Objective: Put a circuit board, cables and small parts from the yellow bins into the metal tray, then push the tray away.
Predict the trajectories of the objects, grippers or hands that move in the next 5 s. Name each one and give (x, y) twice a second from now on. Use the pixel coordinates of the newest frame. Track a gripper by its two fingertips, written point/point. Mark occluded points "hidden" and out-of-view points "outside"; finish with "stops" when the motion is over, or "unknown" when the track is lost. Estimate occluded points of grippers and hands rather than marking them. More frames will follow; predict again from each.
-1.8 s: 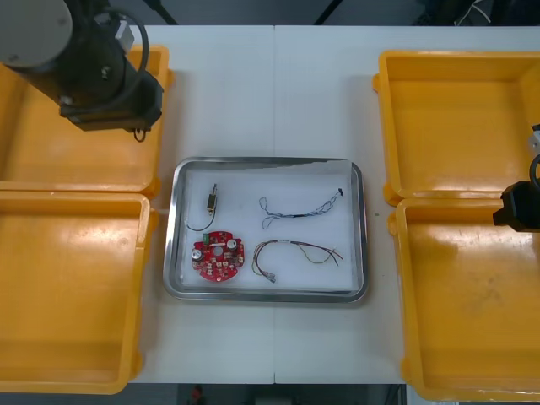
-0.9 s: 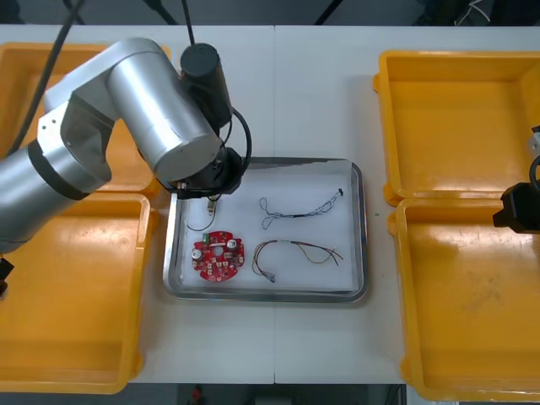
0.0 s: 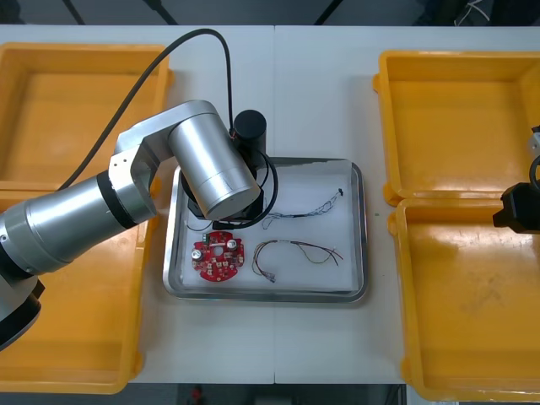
small silver part with black wire: (234, 206) (235, 207) (235, 207) (235, 207) (235, 207) (235, 207) (235, 207) (235, 207) (235, 207) (234, 200) (234, 185)
metal tray: (266, 230) (266, 230) (266, 230) (266, 230) (266, 230) (266, 230) (266, 230) (266, 230) (266, 230) (266, 223) (266, 205)
robot's left gripper: (238, 213)/(231, 212) (250, 212)/(227, 211) (229, 190)/(198, 189) (128, 155)/(94, 158) (59, 161)/(25, 161) (29, 202)/outside (31, 219)/outside stops
robot's right gripper: (495, 222)/(526, 223) (495, 222)/(526, 223) (498, 227)/(530, 228) (478, 214)/(508, 213) (428, 227)/(455, 215) (367, 255)/(386, 232) (313, 287)/(323, 257) (282, 305)/(286, 275) (274, 313)/(277, 283) (277, 314)/(279, 286) (277, 296)/(277, 286)

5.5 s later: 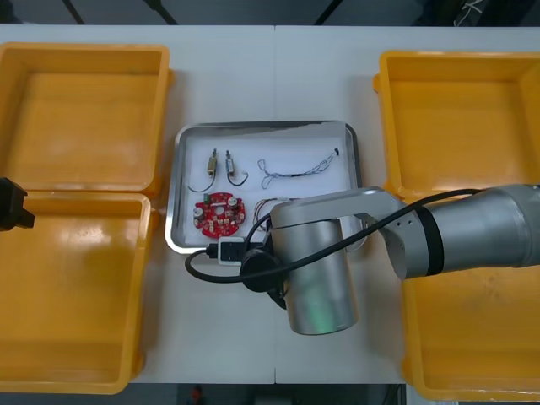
small silver part with black wire: (234, 169) (238, 132) (239, 104) (241, 81) (253, 57) (262, 51) (262, 51) hidden (262, 51) stops
metal tray: (266, 188) (269, 149) (271, 117) (273, 91) (282, 71) (286, 67) stops
robot's right gripper: (279, 254)/(279, 246) (282, 210)/(282, 202) (282, 173)/(282, 166) (296, 142)/(295, 136) (298, 119)/(299, 113) (297, 119)/(298, 113) (297, 130)/(299, 106) (297, 131)/(298, 103) (332, 156)/(349, 130) (408, 169)/(437, 155) (483, 188)/(516, 188)

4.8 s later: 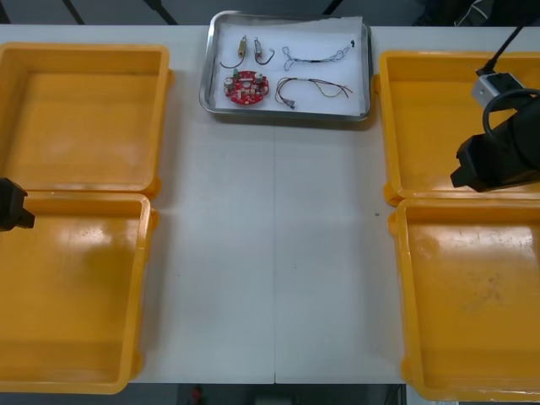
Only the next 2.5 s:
robot's right gripper: (455, 182)/(487, 178) (501, 194)/(534, 199) (500, 204)/(530, 206) (504, 214)/(535, 216) stops

